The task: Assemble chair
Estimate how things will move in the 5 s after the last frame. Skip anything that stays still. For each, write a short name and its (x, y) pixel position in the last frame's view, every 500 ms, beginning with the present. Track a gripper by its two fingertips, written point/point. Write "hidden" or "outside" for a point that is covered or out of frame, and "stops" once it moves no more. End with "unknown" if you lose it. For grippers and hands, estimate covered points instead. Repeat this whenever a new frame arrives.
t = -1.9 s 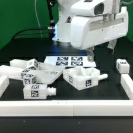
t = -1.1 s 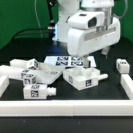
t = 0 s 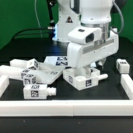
white chair seat: (83, 78) (88, 80) (94, 82) (100, 85) (106, 90) (112, 94) stops
gripper: (90, 75)/(99, 70) (96, 72)/(97, 72) (100, 71)/(101, 70) (101, 75)/(101, 75) (102, 79)/(102, 78) (106, 85)/(106, 85) (107, 87)/(105, 80) (108, 76)/(108, 66) (103, 69)/(116, 63) (109, 65)/(127, 61) (109, 61)/(128, 59)

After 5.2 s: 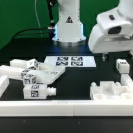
white threaded chair leg: (123, 66) (123, 66) (123, 66) (123, 66) (123, 66) (119, 60) (119, 55) (122, 54) (124, 55) (123, 61) (124, 68)
gripper: (108, 61)/(127, 59) (114, 59)/(132, 57) (115, 62)/outside (115, 63)/outside (115, 66)/(131, 67) (119, 64)/(127, 64) (111, 42)/(120, 41) (113, 48)/(123, 47) (119, 49)/(130, 47) (117, 55)/(128, 53) (118, 59)/(129, 58)

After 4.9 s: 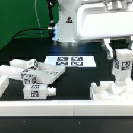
white threaded chair leg: (123, 66) (127, 75) (129, 80) (129, 82) stops
gripper: (115, 58)/(126, 56) (123, 68)/outside (123, 72)/outside (123, 76)/outside (116, 76)/outside (120, 77)/outside (126, 76)/outside (125, 74)/outside (123, 74)/outside (117, 76)/outside (122, 77)/outside

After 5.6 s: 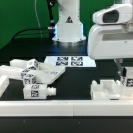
white threaded chair leg: (129, 83) (128, 84) (128, 85) (128, 85) (129, 85) (129, 86) (128, 86) (128, 86) stops
gripper: (126, 76)/outside (122, 76)/(132, 78) (121, 75)/outside (117, 75)/outside (119, 78)/outside (125, 77)/outside (127, 76)/outside (123, 74)/outside (116, 77)/outside (121, 78)/outside (125, 77)/outside

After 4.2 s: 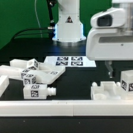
gripper: (118, 77)/outside (124, 78)/outside (125, 77)/outside (124, 76)/outside (129, 75)/(132, 80) (123, 73)/outside (118, 77)/outside (124, 78)/outside (128, 77)/outside (130, 77)/(132, 82) (126, 73)/(131, 81)

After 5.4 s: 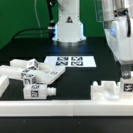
white threaded chair leg: (39, 92) (39, 92) (39, 92) (39, 92) (39, 92) (45, 88) (62, 73) (72, 63) (75, 64) (80, 64) (85, 65)
gripper: (120, 69)/(126, 77) (93, 70)/(98, 77) (84, 69)/(88, 76) (47, 80)/(48, 86) (41, 87)/(42, 95) (43, 89)/(43, 94) (63, 72)/(65, 74) (70, 63)/(76, 64) (84, 57)/(93, 57) (85, 60)/(94, 60) (83, 64)/(90, 64)

